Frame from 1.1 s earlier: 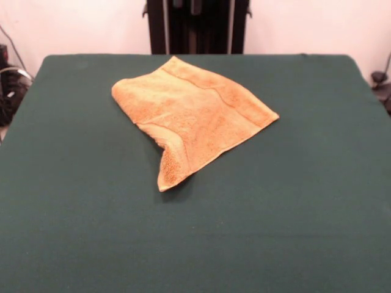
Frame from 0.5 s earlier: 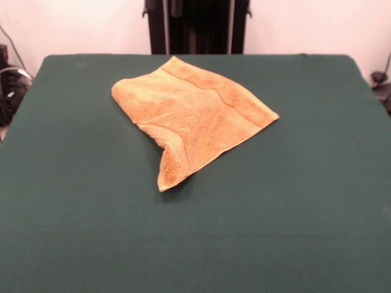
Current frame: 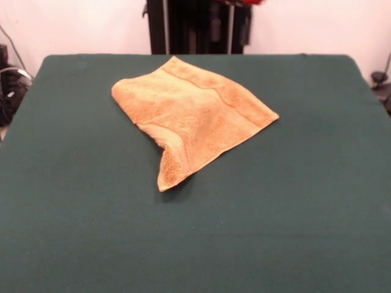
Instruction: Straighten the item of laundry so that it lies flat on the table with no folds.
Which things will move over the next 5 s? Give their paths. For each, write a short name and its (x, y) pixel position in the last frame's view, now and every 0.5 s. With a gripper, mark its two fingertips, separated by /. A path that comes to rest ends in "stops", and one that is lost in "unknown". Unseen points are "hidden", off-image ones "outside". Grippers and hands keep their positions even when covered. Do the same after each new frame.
orange towel: (192, 114) (192, 114) (192, 114) (192, 114) (193, 115) (194, 116) (196, 117) (199, 118) (201, 119) (208, 119) (219, 120)
gripper: (236, 43)/(214, 39) (286, 70)/(264, 67) (283, 95)/(262, 92) (281, 121)/(260, 117) (282, 134)/(263, 127) (281, 135)/(263, 127) (275, 132)/(269, 129) (276, 130)/(275, 130) (277, 130)/(277, 130) (280, 129)/(280, 129) (296, 125)/(296, 125)

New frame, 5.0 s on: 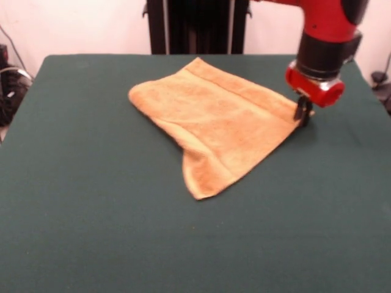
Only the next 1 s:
orange towel: (219, 120) (258, 117) (268, 117)
gripper: (319, 120)/(319, 120) (344, 113)/(344, 113) (352, 118)/(338, 108)

